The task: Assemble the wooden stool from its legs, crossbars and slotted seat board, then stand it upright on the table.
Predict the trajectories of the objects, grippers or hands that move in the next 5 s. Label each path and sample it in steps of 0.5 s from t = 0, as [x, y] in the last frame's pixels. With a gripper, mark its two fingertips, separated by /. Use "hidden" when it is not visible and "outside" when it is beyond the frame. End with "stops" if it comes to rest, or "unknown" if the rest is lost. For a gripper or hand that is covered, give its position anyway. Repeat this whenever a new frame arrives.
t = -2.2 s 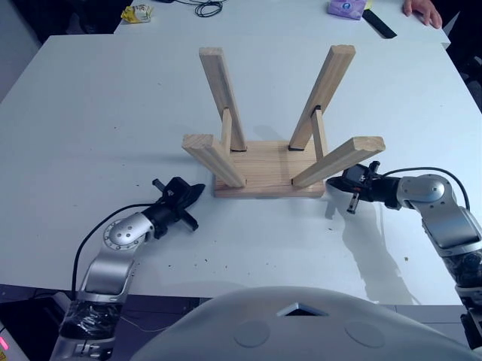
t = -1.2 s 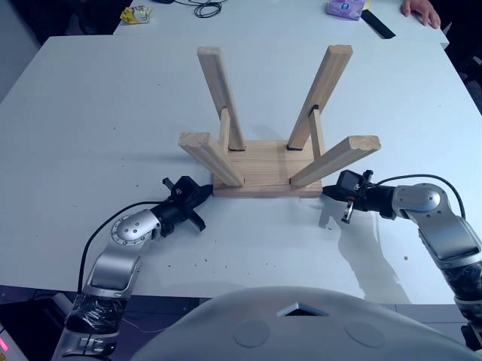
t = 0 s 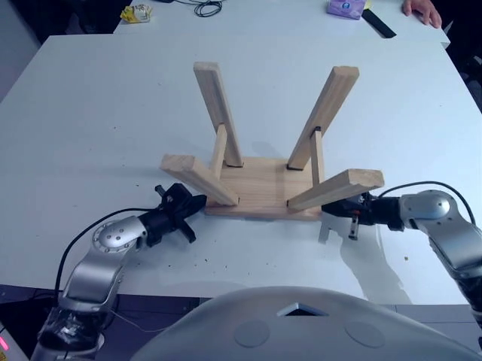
wooden stool: [267, 156] [278, 134] [283, 122] [272, 143] [267, 144] [265, 145] [263, 146] [261, 147] [261, 145] [261, 146] [267, 155]
left gripper: [206, 196]/[206, 199] [206, 183]/[207, 186] [205, 171]/[205, 175] [196, 169]/[197, 173] [200, 184]/[205, 192] [203, 184]/[210, 196] [206, 184]/[216, 200] [209, 184]/[221, 205] [210, 185]/[221, 205] [214, 189]/[221, 202] [215, 201]/[221, 214]
right gripper: [322, 206]/[322, 209] [337, 194]/[337, 197] [348, 183]/[347, 188] [341, 180]/[340, 184] [346, 168]/[341, 178] [339, 173]/[333, 185] [332, 178]/[325, 192] [325, 183]/[317, 199] [318, 181]/[309, 198] [313, 185]/[306, 198] [323, 195]/[318, 209]

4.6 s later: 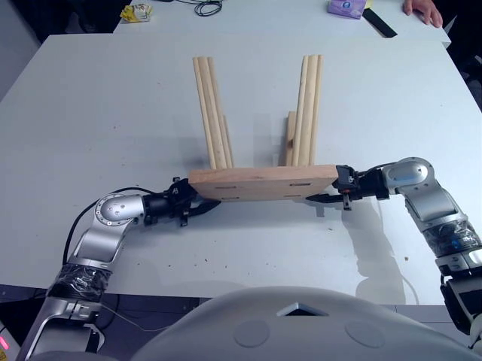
wooden stool: [261, 147] [269, 157] [276, 168] [279, 145] [266, 92] [240, 69] [240, 63] [324, 50] [310, 50] [305, 51] [306, 51]
left gripper: [215, 190]/[221, 202] [215, 203]/[221, 217] [214, 216]/[220, 232] [205, 192]/[211, 202] [185, 127]/[188, 121] [165, 85]/[160, 71] [165, 65]/[163, 48] [17, 144]/[43, 93] [5, 158]/[35, 100] [0, 145]/[39, 82] [14, 36]/[84, 17]
right gripper: [312, 186]/[306, 199] [326, 197]/[321, 212] [340, 208]/[337, 225] [348, 193]/[347, 205] [339, 147]/[336, 143] [315, 108]/[305, 91] [311, 58]/[305, 35] [396, 50]/[400, 27] [365, 39]/[429, 25] [379, 16]/[448, 10] [338, 1]/[390, 0]

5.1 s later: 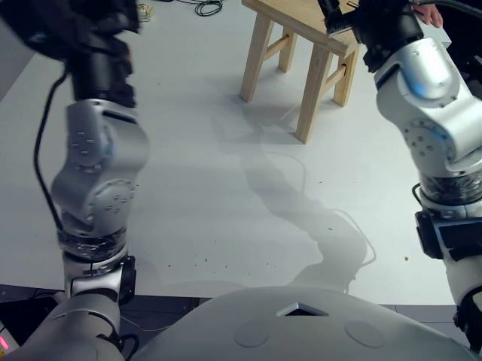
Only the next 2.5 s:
left gripper: [19, 4]/[98, 0] [151, 29]/[196, 21] [143, 17]/[181, 10] [140, 20]/[177, 15] [129, 39]/[166, 29] [117, 26]/[153, 16]
right gripper: [318, 0]/[369, 0] [325, 0]/[369, 0] [354, 0]/[396, 0] [356, 0]/[399, 0] [353, 0]/[397, 0] [350, 0]/[394, 0]

